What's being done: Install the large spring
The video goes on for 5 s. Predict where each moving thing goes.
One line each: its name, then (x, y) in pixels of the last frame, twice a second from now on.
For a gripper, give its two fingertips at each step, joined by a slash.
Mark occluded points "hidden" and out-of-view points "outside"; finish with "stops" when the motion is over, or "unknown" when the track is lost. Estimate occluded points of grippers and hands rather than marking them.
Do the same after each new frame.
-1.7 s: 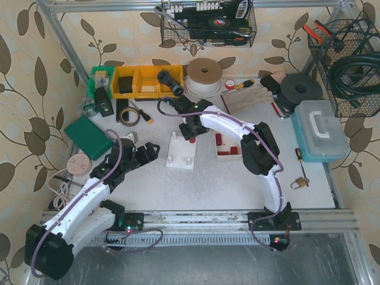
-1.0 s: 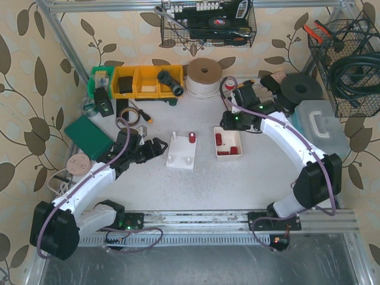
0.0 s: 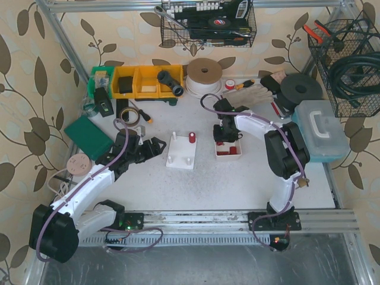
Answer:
large red spring: (219, 140) (221, 140) (221, 140) hidden (180, 145) stops
robot's left gripper: (152, 150)/(165, 144) (152, 150)/(165, 144) (152, 150)/(165, 144) (162, 133)/(172, 127) (166, 141)/(175, 133) (168, 149)/(177, 140) (166, 145)/(178, 140) (169, 147)/(182, 145) (174, 148)/(184, 146) (176, 147)/(184, 145) (177, 147)/(183, 146)
robot's right gripper: (216, 140)/(225, 140) (219, 141)/(225, 141) (217, 137)/(222, 137) (205, 136)/(209, 132) (175, 151)/(178, 145) stops

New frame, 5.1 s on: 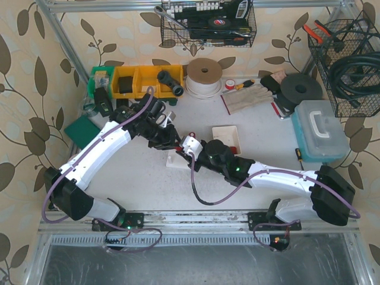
large red spring: (179, 148) (177, 141) (167, 132) (169, 129) (174, 128) (173, 130) (173, 131) (174, 135) stops
robot's left gripper: (176, 147)/(183, 146) (174, 140)/(181, 139) (160, 133)/(167, 133) (168, 124)/(175, 125) (172, 126)/(178, 127) (170, 128)/(176, 128) (171, 128)/(177, 129) (171, 132)/(178, 133) (171, 135)/(179, 135) (168, 137)/(182, 137) (162, 133)/(177, 132)
robot's right gripper: (177, 151)/(181, 145) (174, 152)/(185, 135) (195, 121)/(215, 116) (207, 128)/(226, 131) (208, 127)/(226, 130) stops

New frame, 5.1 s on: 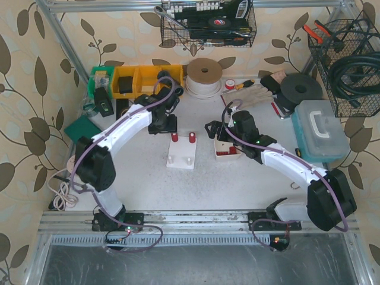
robot's left gripper: (159, 131)/(174, 131) (166, 142)/(180, 142) (171, 137)/(184, 136) (171, 137)/(184, 136) (169, 139)/(182, 138) (165, 139)/(178, 137) (164, 138)/(176, 135) (164, 138)/(176, 136) (165, 140)/(177, 137) stops
robot's right gripper: (207, 126)/(224, 129) (209, 131)/(226, 135) (220, 138)/(235, 142) (218, 147)/(230, 147) (215, 152)/(227, 150) (220, 150)/(232, 147) (218, 145)/(230, 143) (216, 149)/(228, 148) (218, 149)/(230, 148) (220, 152)/(232, 151) (226, 147)/(237, 146)

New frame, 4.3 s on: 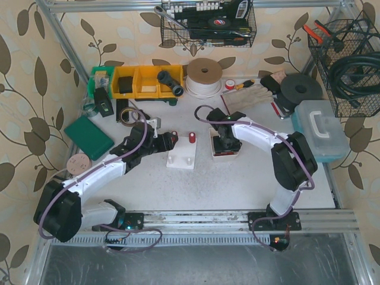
large red spring: (230, 150) (230, 150) (230, 149) (230, 148) (224, 136) (218, 124) (218, 132) (219, 134) (220, 131) (221, 128) (221, 126)
robot's left gripper: (165, 140)/(177, 138) (167, 140)/(179, 137) (167, 140)/(179, 137) (167, 140)/(179, 137) (170, 137)/(181, 135) (180, 137)/(189, 135) (187, 144)/(195, 143) (192, 145)/(199, 145) (208, 138)/(215, 138) (210, 132)/(219, 132) (213, 130)/(221, 130)
robot's right gripper: (219, 152)/(230, 151) (226, 147)/(238, 146) (225, 150)/(236, 149) (228, 148)/(233, 148) (220, 131)/(225, 131) (214, 116)/(219, 118) (218, 125)/(221, 128) (221, 122)/(223, 125) (224, 122)/(225, 126) stops

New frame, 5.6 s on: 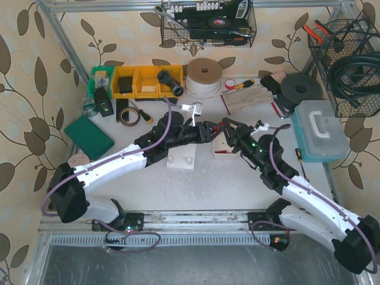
large red spring: (220, 126) (220, 126) (218, 128) (198, 133) (177, 140) (168, 145) (169, 149) (169, 152) stops
robot's left gripper: (217, 129)/(224, 128) (218, 128)/(223, 128) (214, 132)/(219, 131) (197, 133)/(203, 133) (167, 142)/(174, 142) (163, 148)/(170, 149) (164, 150)/(172, 152) (165, 153)/(172, 154) stops
robot's right gripper: (224, 120)/(223, 124) (225, 120)/(224, 124) (226, 116)/(225, 130) (225, 124)/(231, 136) (204, 143)/(217, 146) (205, 146)/(220, 146) (211, 145)/(229, 148) (216, 147)/(235, 152) stops

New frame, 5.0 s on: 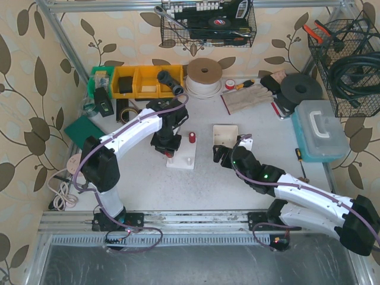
large red spring: (168, 153) (168, 154) (168, 155) (168, 155) (169, 156) (170, 157) (172, 158) stops
robot's left gripper: (166, 154)/(172, 155) (166, 154)/(173, 155) (165, 156)/(172, 158) (165, 155)/(172, 157) (166, 156)/(173, 158) (167, 158)/(174, 159) (169, 158)/(176, 159) (169, 158)/(176, 160) (170, 159)/(176, 160) (170, 159)/(177, 161) (168, 151)/(185, 154)

